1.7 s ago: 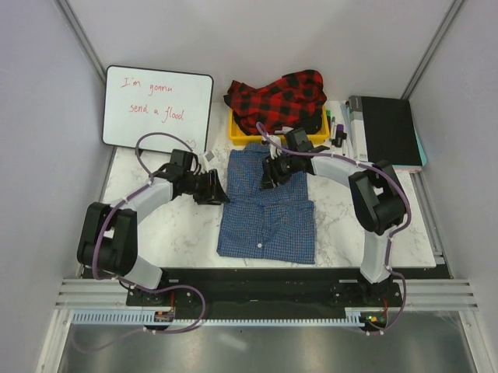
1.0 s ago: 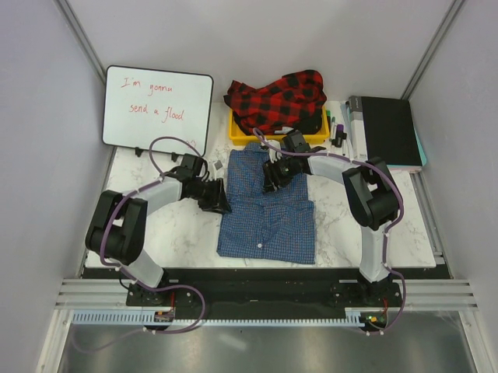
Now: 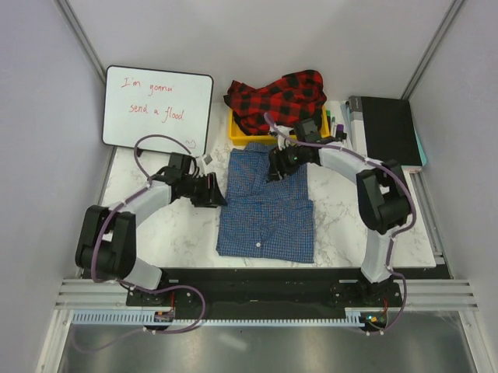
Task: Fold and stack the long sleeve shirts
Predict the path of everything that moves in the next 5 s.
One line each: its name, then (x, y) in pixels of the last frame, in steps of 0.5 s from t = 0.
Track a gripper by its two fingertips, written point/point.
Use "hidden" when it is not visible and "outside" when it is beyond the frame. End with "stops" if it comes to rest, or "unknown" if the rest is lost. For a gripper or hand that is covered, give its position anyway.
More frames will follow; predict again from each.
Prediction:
blue checked long sleeve shirt: (266, 204) (267, 204) (268, 203) (269, 203) (269, 203) (269, 204) (269, 209) (270, 233) (270, 247) (269, 241) (270, 239)
robot's left gripper: (218, 205)/(227, 204) (245, 247)/(252, 244) (242, 249)/(250, 242) (254, 230)/(260, 243) (256, 248)/(254, 264) (265, 252)/(263, 262) (264, 261)/(264, 261) (269, 283)/(269, 283) (275, 268)/(275, 268) (263, 227)/(263, 227) (267, 224)/(267, 224)
robot's right gripper: (268, 179)/(276, 173) (261, 240)/(268, 242) (268, 237)/(276, 242) (266, 215)/(271, 212) (261, 219)/(266, 217) (261, 220)/(265, 218) (259, 224)/(264, 221) (269, 173)/(276, 166) (271, 186)/(275, 181) (271, 194)/(273, 191) (272, 192)/(272, 188)

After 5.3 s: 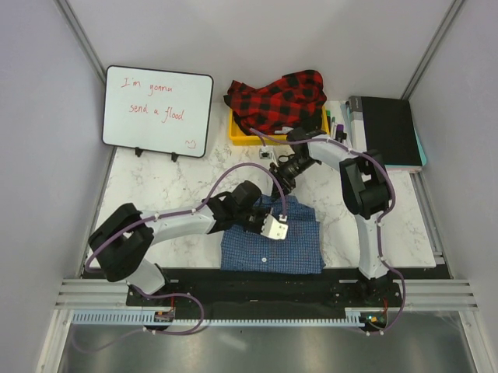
blue checked long sleeve shirt: (272, 237) (273, 233) (274, 229) (272, 228) (271, 222) (269, 219) stops
robot's left gripper: (270, 224)/(270, 224) (271, 217)/(271, 217) (275, 194)/(275, 194) (271, 195)/(271, 195) (273, 187)/(273, 187) (263, 167)/(263, 182) (235, 166)/(241, 180) (227, 181)/(236, 187) (235, 188)/(235, 188) (226, 190)/(232, 192) (229, 184)/(238, 193)
robot's right gripper: (272, 200)/(272, 198) (272, 206)/(272, 205) (274, 208)/(274, 207) (273, 194)/(273, 192) (273, 201)/(274, 200) (276, 183)/(279, 176) (309, 182)/(317, 174) (304, 198)/(313, 194) (300, 194)/(300, 194) (307, 187)/(318, 190) (305, 215)/(319, 220)

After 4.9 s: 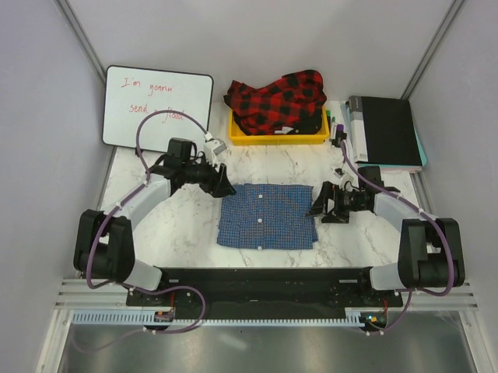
robot's left gripper: (227, 184)/(236, 192) (286, 172)/(288, 187) (300, 181)/(299, 196) (304, 183)/(303, 195) (304, 190)/(304, 193) (305, 184)/(305, 184) (303, 180)/(303, 180) (300, 175)/(300, 175) (295, 180)/(295, 180) (288, 167)/(293, 180) (219, 180)/(233, 187)
robot's right gripper: (306, 215)/(320, 220) (300, 212)/(313, 217) (301, 212)/(314, 217) (300, 209)/(313, 214) (298, 211)/(311, 216) (298, 203)/(311, 205) (295, 210)/(305, 215) (301, 227)/(301, 227) (297, 227)/(305, 233) (297, 216)/(315, 225) (299, 196)/(316, 199)

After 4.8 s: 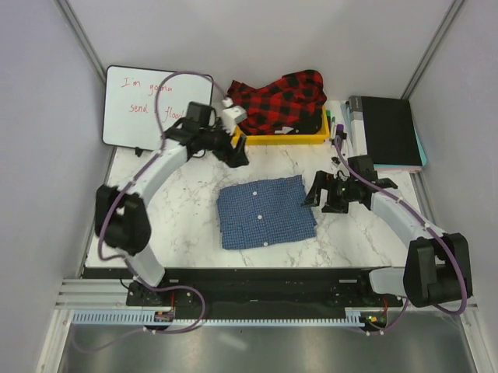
blue checked long sleeve shirt: (265, 213) (265, 213) (264, 209) (262, 205) (262, 205) (263, 207) (262, 208) (263, 220) (263, 222) (259, 227) (260, 231)
robot's left gripper: (237, 152)/(250, 164) (213, 198)/(223, 200) (223, 192)/(223, 192) (213, 187)/(224, 189) (253, 224)/(262, 223) (235, 234)/(246, 225) (251, 178)/(259, 174) (243, 215)/(250, 210) (243, 181)/(250, 186) (238, 182)/(246, 186) (236, 177)/(244, 188)
robot's right gripper: (302, 205)/(320, 210) (292, 176)/(308, 176) (297, 175)/(297, 175) (294, 165)/(308, 164) (263, 207)/(275, 212) (277, 204)/(288, 215) (263, 164)/(274, 169) (270, 187)/(280, 189) (281, 188)/(290, 180) (276, 204)/(279, 200) (275, 201)/(275, 201)

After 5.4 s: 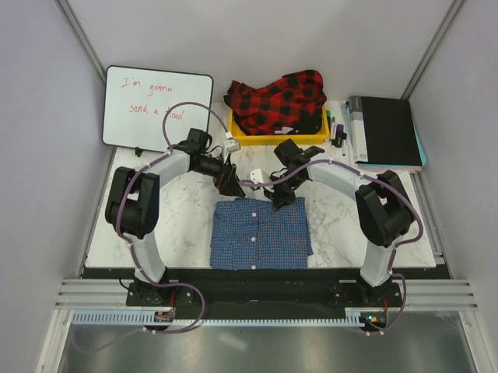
blue checked long sleeve shirt: (261, 234) (262, 236) (263, 237) (264, 237) (260, 192) (256, 165) (261, 192) (264, 206) (265, 208) (269, 215) (259, 209)
robot's left gripper: (241, 183)/(245, 195) (241, 194)/(245, 208) (250, 201)/(251, 219) (253, 202)/(254, 214) (252, 191)/(252, 191) (261, 163)/(261, 163) (272, 219)/(272, 223) (266, 183)/(271, 195) (244, 221)/(246, 227) (254, 194)/(261, 201) (225, 186)/(234, 190)
robot's right gripper: (274, 207)/(274, 207) (273, 210)/(273, 210) (272, 210)/(272, 210) (272, 209)/(272, 209) (282, 210)/(275, 186) (321, 145)/(339, 125) (321, 157)/(338, 144) (314, 181)/(329, 180) (310, 210)/(322, 217) (300, 192)/(305, 193) (257, 178)/(257, 177)

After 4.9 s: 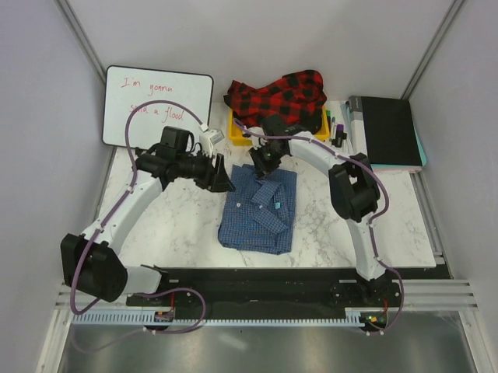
blue checked long sleeve shirt: (259, 209) (259, 209) (259, 209) (264, 201) (264, 201) (264, 201) (270, 204) (277, 223) (276, 233) (270, 235) (266, 237)
robot's left gripper: (226, 184)/(234, 188) (231, 182)/(242, 185) (230, 185)/(240, 186) (234, 203)/(241, 201) (262, 241)/(267, 242) (276, 214)/(282, 217) (234, 208)/(240, 210) (277, 252)/(283, 257) (232, 206)/(237, 206) (226, 196)/(233, 197) (231, 208)/(237, 210)
robot's right gripper: (259, 178)/(260, 177) (290, 168)/(300, 159) (257, 171)/(259, 170) (277, 175)/(281, 172) (283, 160)/(294, 155) (299, 175)/(309, 173) (297, 179)/(300, 178) (285, 181)/(287, 180) (243, 192)/(246, 184) (299, 210)/(301, 203) (310, 228)/(311, 222)

